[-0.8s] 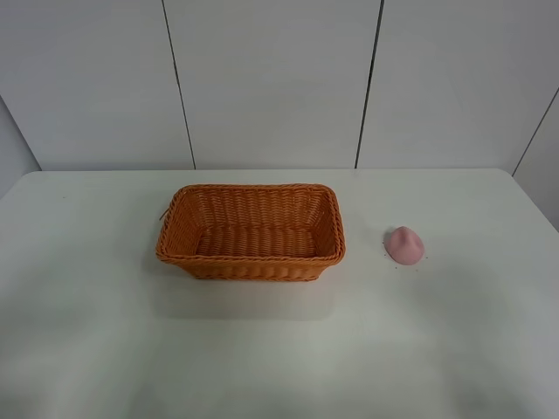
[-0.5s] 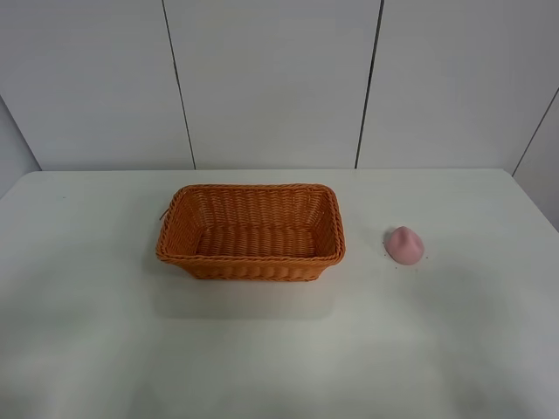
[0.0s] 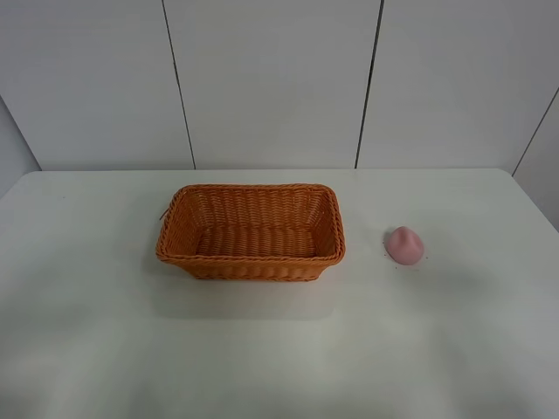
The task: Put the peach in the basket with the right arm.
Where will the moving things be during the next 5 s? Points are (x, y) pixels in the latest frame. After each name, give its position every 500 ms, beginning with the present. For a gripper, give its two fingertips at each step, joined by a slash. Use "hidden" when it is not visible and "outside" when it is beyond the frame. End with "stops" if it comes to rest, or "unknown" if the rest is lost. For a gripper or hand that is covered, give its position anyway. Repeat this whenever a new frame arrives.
pink peach: (404, 245) (404, 245) (404, 245) (404, 245) (404, 245) (412, 236) (421, 223) (433, 152) (397, 137) (328, 185) (260, 232)
black robot gripper: outside outside (431, 211)/(493, 209) (400, 226)/(455, 223) (387, 246)/(438, 243) (399, 241)/(433, 236) (417, 228)/(430, 220) (428, 159)/(441, 149) (390, 143)/(404, 134) (324, 189)/(336, 179) (257, 234)/(267, 224)

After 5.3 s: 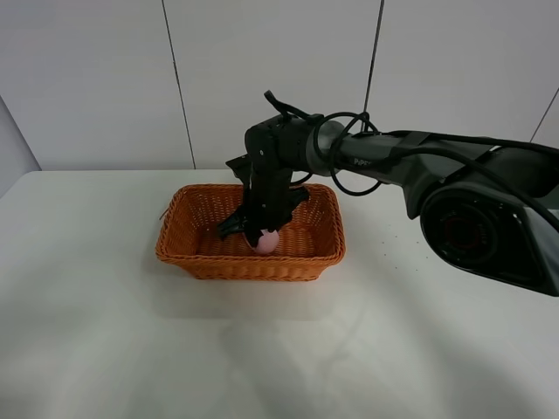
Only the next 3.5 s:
black robot gripper: (253, 246)/(273, 231) (235, 214)/(283, 193) (230, 158)/(284, 140) (318, 127)/(371, 118) (397, 116)/(450, 114) (422, 121)/(479, 121) (483, 172)/(557, 168) (552, 333)/(557, 333)

